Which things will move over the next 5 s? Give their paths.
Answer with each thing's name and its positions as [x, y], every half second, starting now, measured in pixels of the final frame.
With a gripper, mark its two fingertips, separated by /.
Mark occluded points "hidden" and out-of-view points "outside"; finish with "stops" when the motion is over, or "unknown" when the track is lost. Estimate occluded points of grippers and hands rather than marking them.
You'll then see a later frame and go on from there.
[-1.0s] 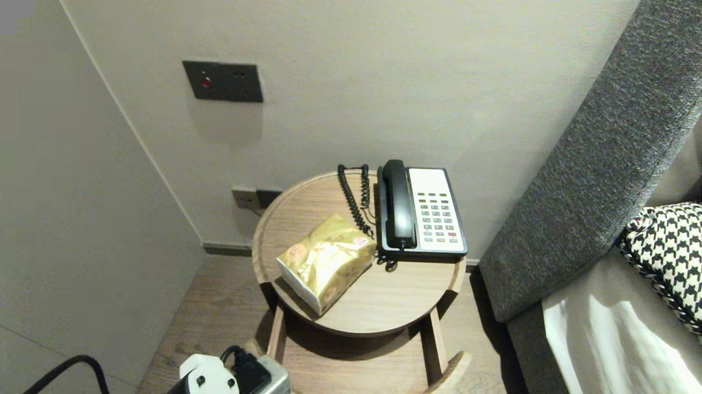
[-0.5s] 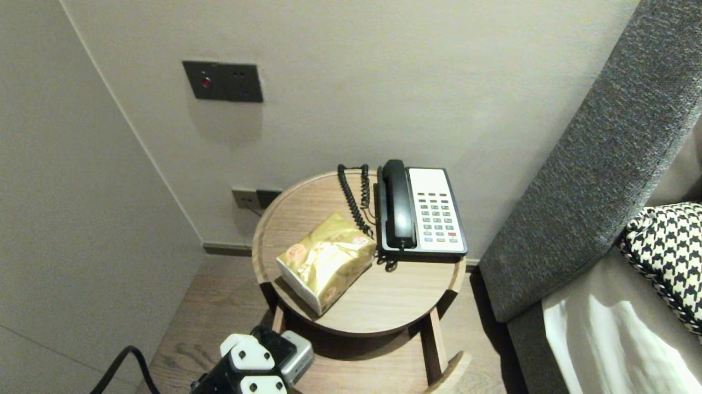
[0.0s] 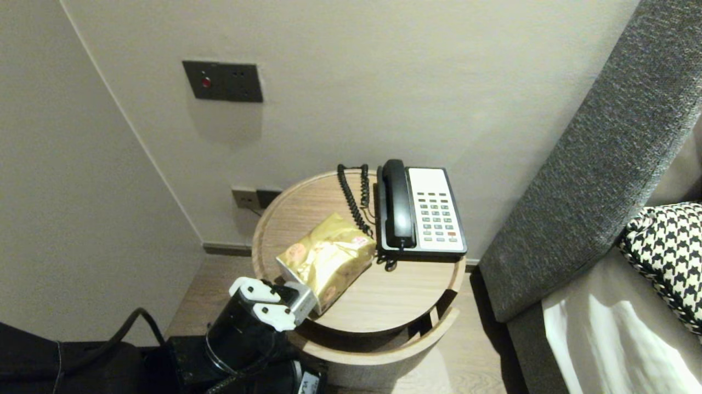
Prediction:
round wooden nightstand drawer: [358, 317] [358, 302] stops
robot's left gripper: [325, 369]/[326, 369] [331, 334]/[332, 334] [323, 322]/[324, 322] [279, 325]/[280, 325] [130, 310]/[131, 310] [52, 378]/[53, 378] outside outside outside outside outside

